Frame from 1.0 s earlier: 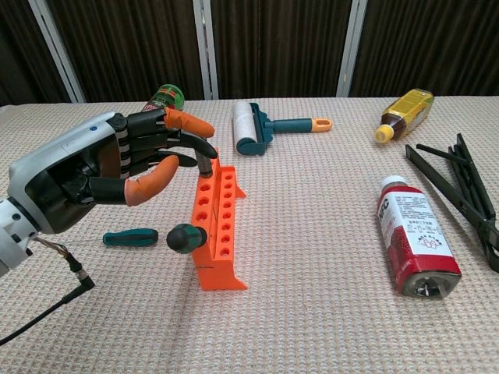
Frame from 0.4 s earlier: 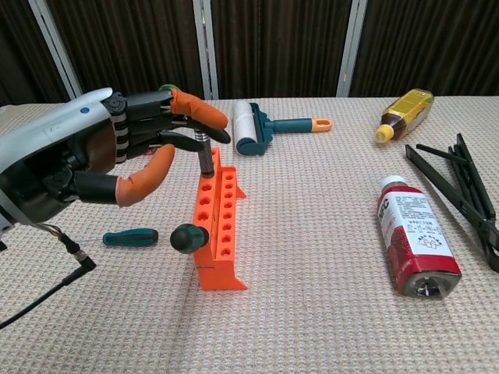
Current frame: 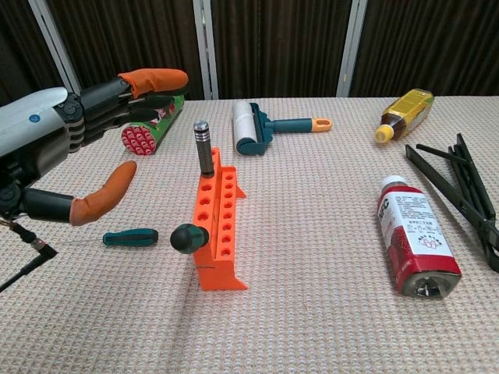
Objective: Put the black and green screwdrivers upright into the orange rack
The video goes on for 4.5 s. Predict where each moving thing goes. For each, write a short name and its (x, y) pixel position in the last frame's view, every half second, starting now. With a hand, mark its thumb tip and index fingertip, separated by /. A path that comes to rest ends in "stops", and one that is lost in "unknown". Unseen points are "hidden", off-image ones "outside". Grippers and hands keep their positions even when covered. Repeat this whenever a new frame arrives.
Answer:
green and black screwdriver: (189, 238) (189, 238) (189, 238) (189, 238) (192, 231) (192, 213) (195, 206) stops
robot hand with orange fingertips: (133, 163)/(186, 79) (128, 225)/(188, 130) (161, 286)/(222, 169) (182, 291)/(238, 164) (202, 245)/(246, 161) (205, 221)/(250, 161) (206, 204)/(246, 141) (195, 189)/(231, 97) (147, 149)/(186, 39) outside

